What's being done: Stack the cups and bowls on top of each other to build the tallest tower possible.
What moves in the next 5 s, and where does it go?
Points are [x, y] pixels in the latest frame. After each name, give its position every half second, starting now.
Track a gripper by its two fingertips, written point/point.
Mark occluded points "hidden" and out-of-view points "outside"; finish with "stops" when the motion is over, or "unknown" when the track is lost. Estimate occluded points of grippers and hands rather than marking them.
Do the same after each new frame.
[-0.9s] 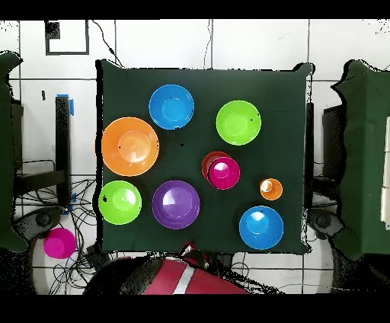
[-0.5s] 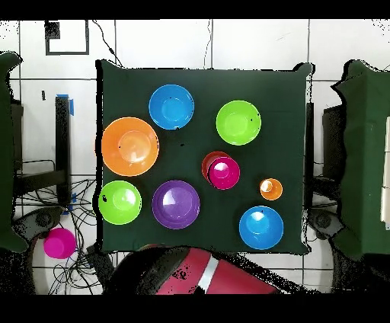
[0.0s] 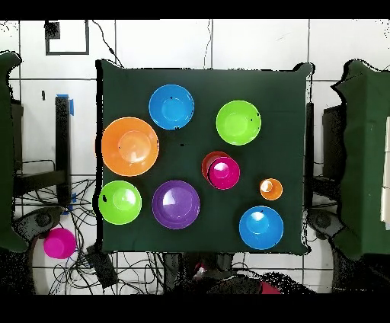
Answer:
gripper: [205, 260]/[214, 267] [211, 264]/[222, 269] [211, 254]/[223, 257] [215, 254]/[227, 255] [229, 246]/[240, 247] [244, 237]/[256, 239] [240, 234]/[251, 235] [221, 237]/[232, 236] [220, 237]/[231, 236] [228, 230]/[239, 230] [239, 229]/[251, 230]

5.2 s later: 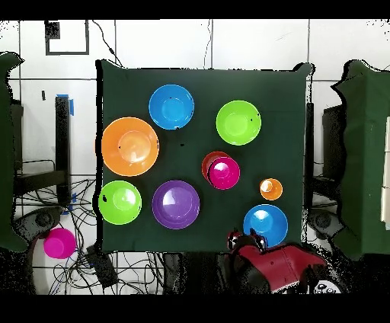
blue bowl: [266, 225] [266, 225] [266, 225] [266, 225] [266, 225] [266, 225] [264, 225] [264, 224] [266, 224] [272, 222] [278, 221]
gripper: [238, 227]/[250, 228] [233, 227]/[245, 228] [227, 230]/[238, 231] [238, 226]/[250, 227] [248, 223]/[260, 225] [236, 223]/[247, 224] [229, 227]/[240, 227] [232, 224]/[243, 224] [241, 220]/[252, 220] [250, 219]/[253, 219] [256, 217]/[256, 217]

